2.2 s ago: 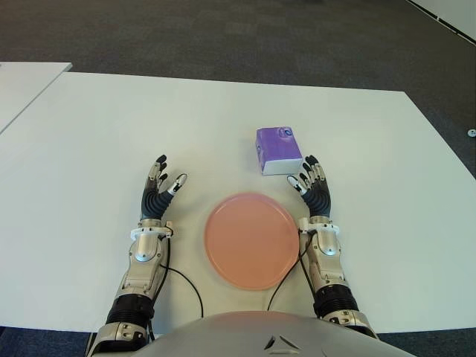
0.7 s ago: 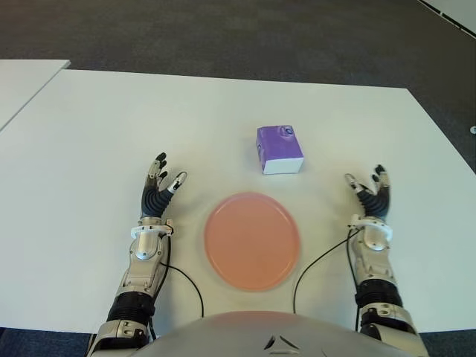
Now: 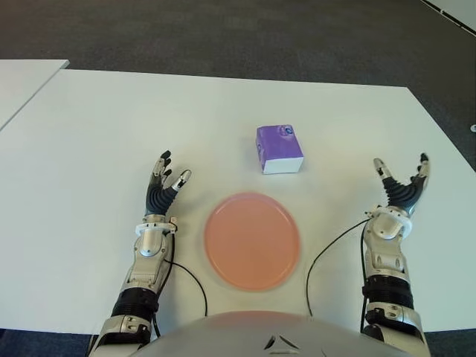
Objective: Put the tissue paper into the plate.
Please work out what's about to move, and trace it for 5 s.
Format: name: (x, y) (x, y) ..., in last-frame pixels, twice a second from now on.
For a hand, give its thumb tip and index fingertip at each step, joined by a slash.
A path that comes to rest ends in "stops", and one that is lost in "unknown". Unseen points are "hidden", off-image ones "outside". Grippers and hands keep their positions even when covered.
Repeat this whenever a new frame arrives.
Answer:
right robot hand: (376, 159)/(424, 154) (353, 147)/(389, 127) (331, 136)/(355, 101) (306, 130)/(317, 84) (278, 145)/(276, 103) (273, 153)/(269, 115) (271, 153)/(267, 115) (270, 152)/(267, 114) (279, 142)/(276, 101) (285, 137)/(281, 93) (282, 143)/(277, 100)

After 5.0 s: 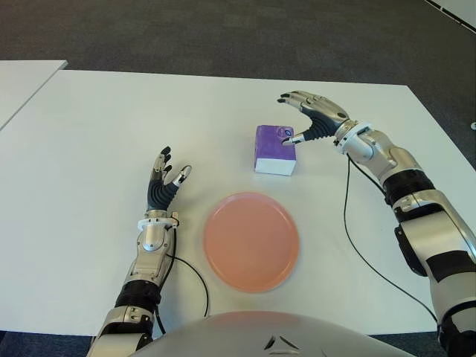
right robot hand: (282, 143)/(277, 100) (274, 157)/(270, 119) (270, 162)/(264, 125) (269, 165)/(263, 128) (270, 166)/(264, 129) (273, 161)/(270, 126) (278, 154)/(278, 120) (280, 152)/(283, 118) (277, 153)/(279, 120) (274, 155)/(276, 123) (275, 151)/(277, 117)

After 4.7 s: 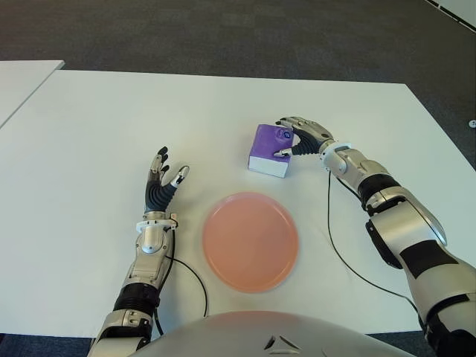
right robot hand: (274, 155)/(276, 123) (276, 148)/(278, 113) (278, 140)/(279, 103) (276, 139)/(277, 101) (270, 148)/(270, 112) (264, 156)/(263, 122) (261, 162)/(258, 128) (261, 164)/(258, 130) (261, 165)/(259, 131) (258, 169)/(258, 135) (256, 172)/(257, 136)

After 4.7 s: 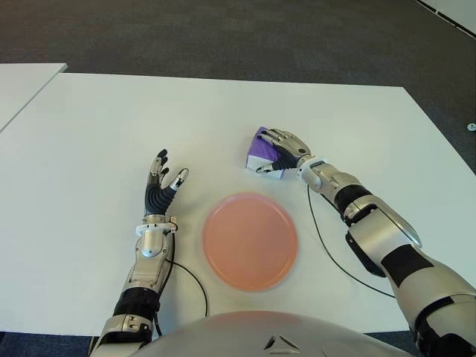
purple tissue pack: (269, 152) (268, 152) (268, 152) (267, 152) (267, 153) (267, 154) (268, 156) (268, 157) (268, 158) (270, 157) (280, 155)
right robot hand: (256, 171)/(257, 136) (255, 172)/(257, 136) (255, 173)/(257, 135) (254, 174)/(257, 135) (252, 171)/(257, 136) (252, 170)/(258, 138) (252, 170)/(259, 139) (252, 170)/(260, 140) (252, 172)/(259, 141) (255, 170)/(262, 140) (264, 165)/(272, 137)

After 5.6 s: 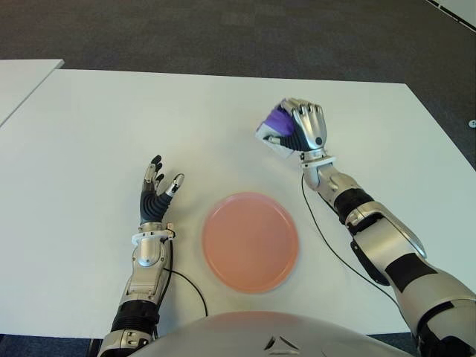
purple tissue pack: (283, 129) (277, 95) (271, 107) (263, 151) (259, 196) (257, 222) (254, 228) (251, 237) (248, 235) (248, 235) (250, 232)
right robot hand: (264, 138)/(277, 109) (254, 109)/(273, 68) (248, 120)/(265, 76) (242, 172)/(244, 129) (242, 223)/(233, 180) (245, 253)/(228, 208) (243, 259)/(225, 216) (241, 267)/(222, 223) (236, 263)/(219, 219) (237, 266)/(210, 214) (235, 263)/(208, 203)

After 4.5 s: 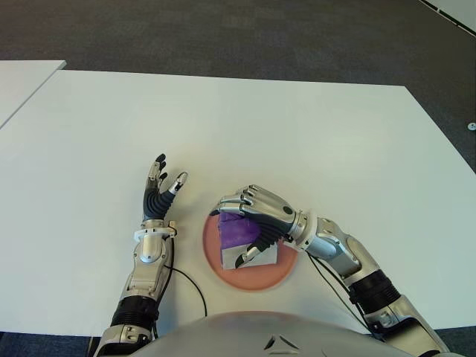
right robot hand: (237, 266)/(210, 214) (235, 263)/(208, 203) (246, 243)/(221, 177) (266, 211)/(244, 142) (286, 180)/(266, 106) (324, 161)/(309, 91) (350, 151)/(346, 89) (351, 154)/(350, 94) (352, 155)/(351, 95) (352, 155)/(352, 95) (316, 174)/(322, 133)

